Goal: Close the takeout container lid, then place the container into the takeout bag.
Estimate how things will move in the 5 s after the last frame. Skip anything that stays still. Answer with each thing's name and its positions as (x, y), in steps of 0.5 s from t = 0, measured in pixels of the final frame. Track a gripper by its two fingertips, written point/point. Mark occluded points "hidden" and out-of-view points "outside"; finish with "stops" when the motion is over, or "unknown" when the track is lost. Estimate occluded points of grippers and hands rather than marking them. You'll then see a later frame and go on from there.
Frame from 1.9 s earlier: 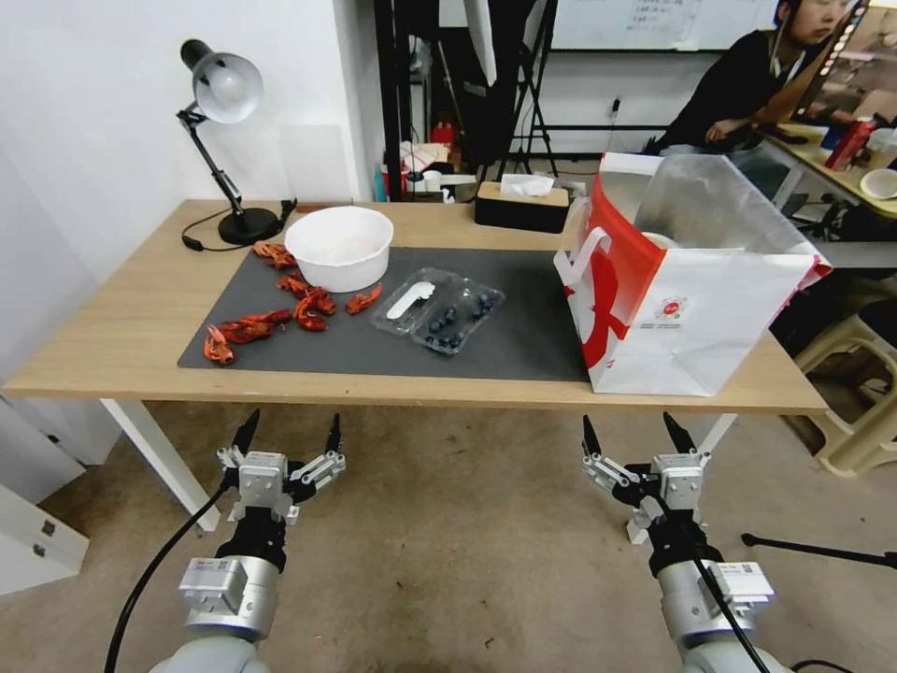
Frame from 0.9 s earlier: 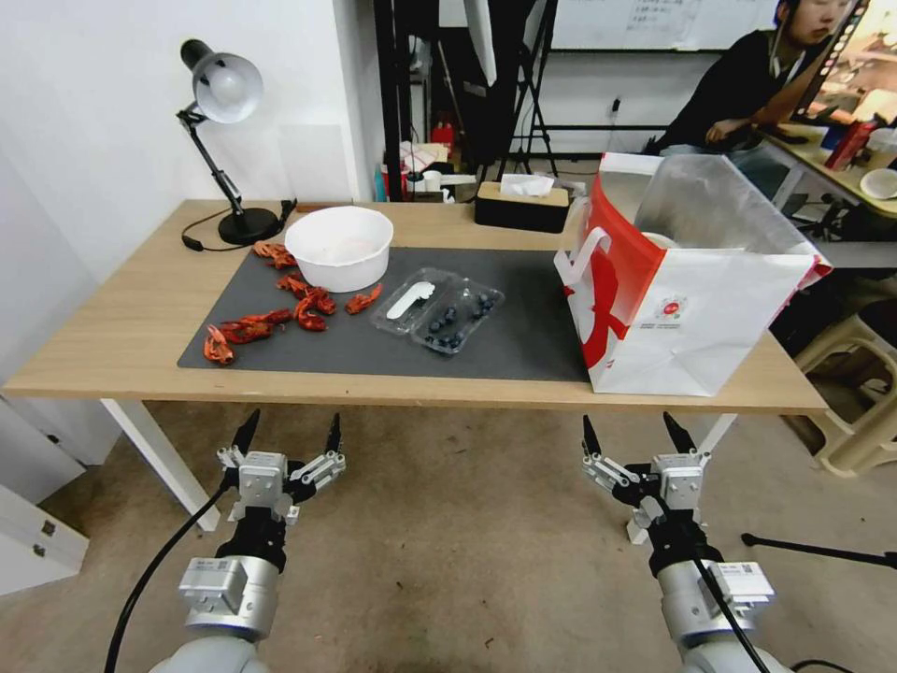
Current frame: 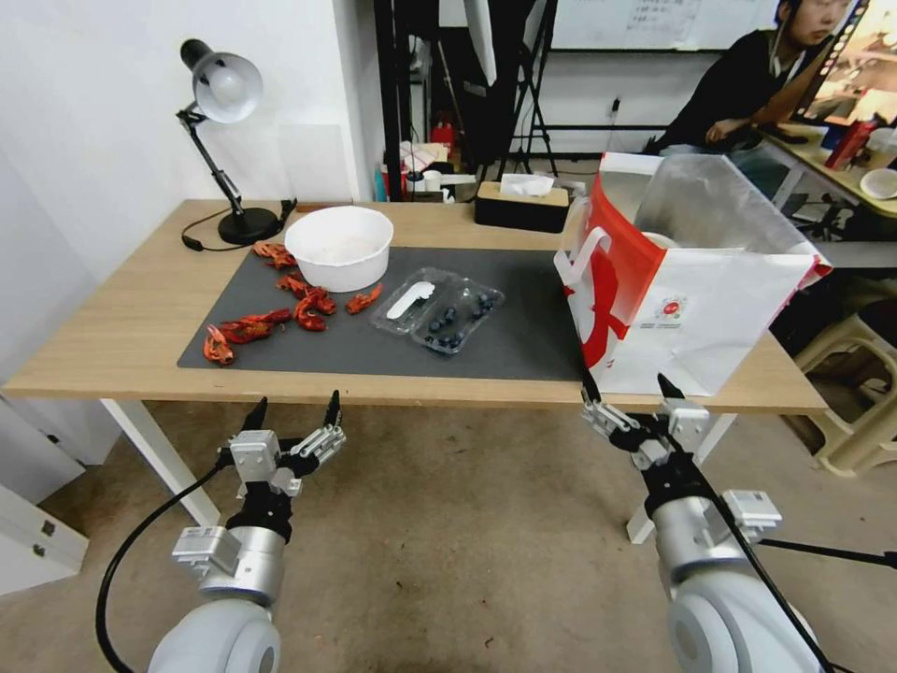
robot's left gripper: (269, 401)/(337, 394) (263, 400)/(331, 392) (253, 404)/(322, 394) stops
robot's right gripper: (659, 375)/(587, 370) (578, 358)/(517, 353) (521, 340)/(464, 334) (506, 331)/(449, 328) (509, 336)/(452, 336) (519, 343)/(463, 342) (541, 342)/(484, 340) (552, 336)/(495, 333) (529, 287)/(468, 286) (628, 312)/(547, 318) (669, 392)/(582, 394)

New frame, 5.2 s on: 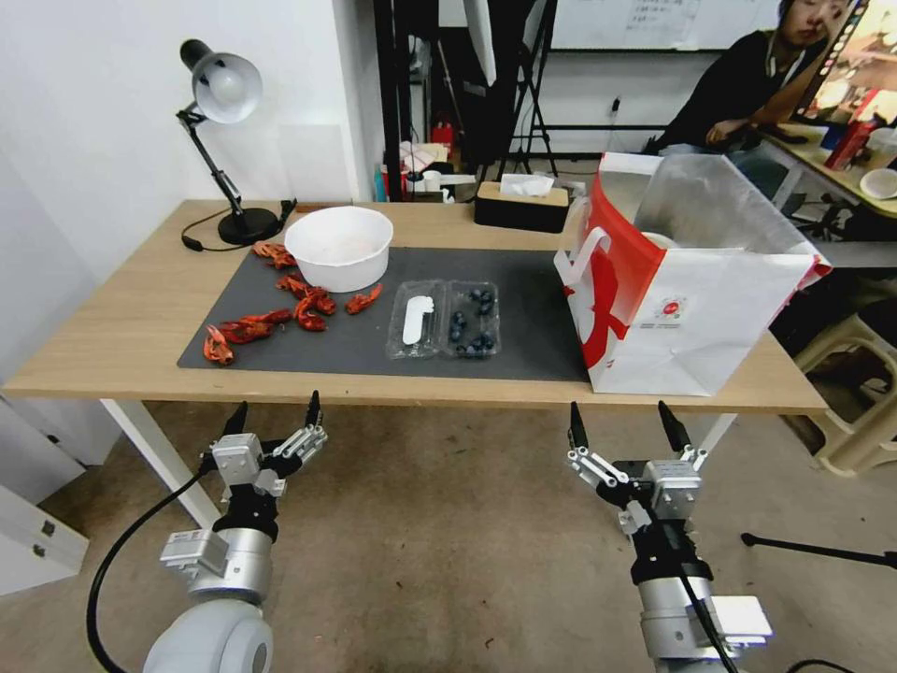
clear plastic clamshell container with blueberries: (444, 318) (444, 318) (444, 318) (444, 318) (444, 318) (444, 318) (443, 316) (451, 313) (465, 308) (472, 308) (472, 312)
robot's left gripper: (248, 404)/(316, 394) (253, 399)/(320, 389) (329, 369)/(378, 356) (401, 378)/(419, 334) (428, 364)/(443, 315) (429, 362)/(444, 313) (423, 355)/(439, 309) (417, 330)/(449, 298) (434, 302)/(472, 278) (469, 313)/(495, 273) (473, 325)/(487, 301)

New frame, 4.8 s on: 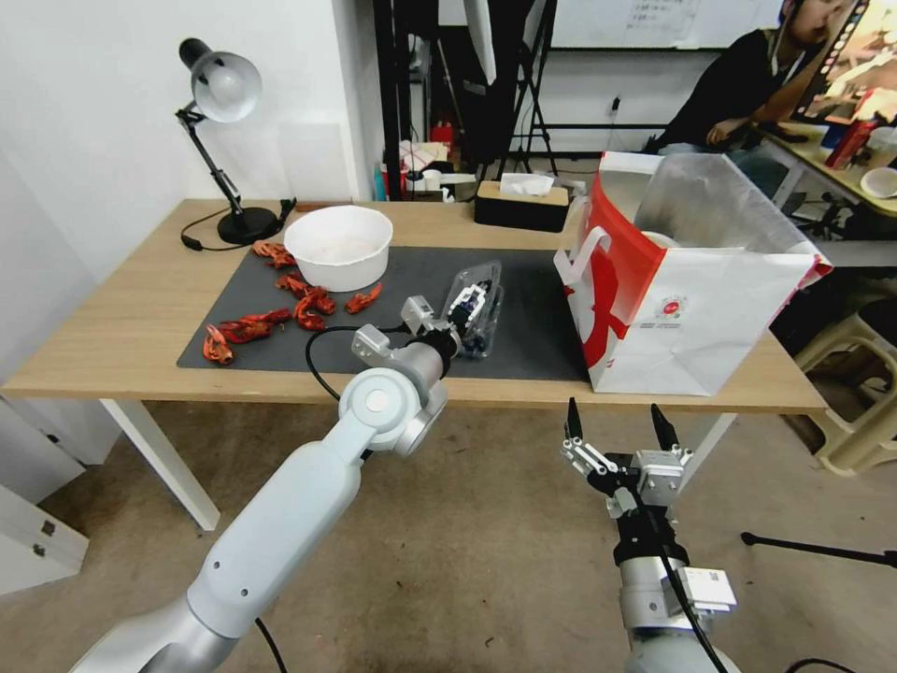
robot's left gripper: (472, 321)/(491, 286) (473, 328)/(480, 319) (476, 329)/(476, 329) (473, 329)/(474, 329) (472, 331)/(473, 331) (473, 331)/(473, 331) (464, 318)/(464, 318) (379, 299)/(403, 300) (307, 321)/(366, 328) (268, 361)/(333, 366) (258, 394)/(322, 397)
robot's right gripper: (652, 405)/(573, 399) (634, 378)/(564, 369) (582, 355)/(532, 336) (535, 332)/(493, 307) (504, 325)/(467, 302) (493, 326)/(477, 315) (486, 321)/(486, 321) (484, 320)/(484, 320) (493, 320)/(493, 319) stops

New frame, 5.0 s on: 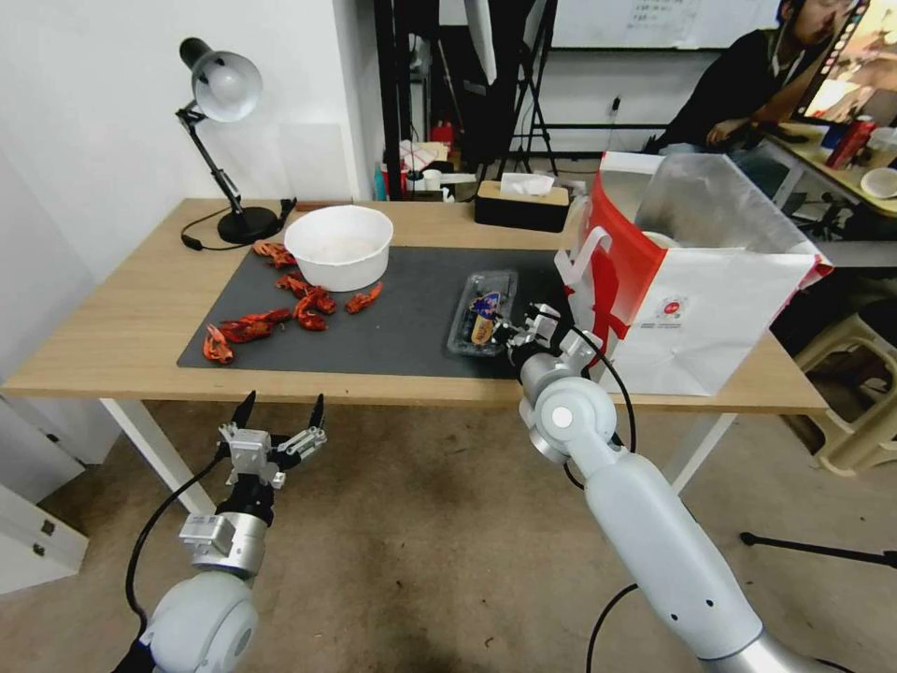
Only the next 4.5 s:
clear plastic clamshell container with blueberries: (482, 313) (488, 241) (650, 112) hidden hidden hidden hidden hidden hidden hidden
robot's right gripper: (497, 316)/(497, 316) (508, 236)/(508, 236) (675, 115)/(675, 115) (722, 175)/(714, 170) (747, 126)/(717, 94) (642, 181)/(584, 181) (644, 290)/(568, 308) (640, 387)/(566, 395) (632, 404)/(561, 408) (631, 403)/(561, 406)

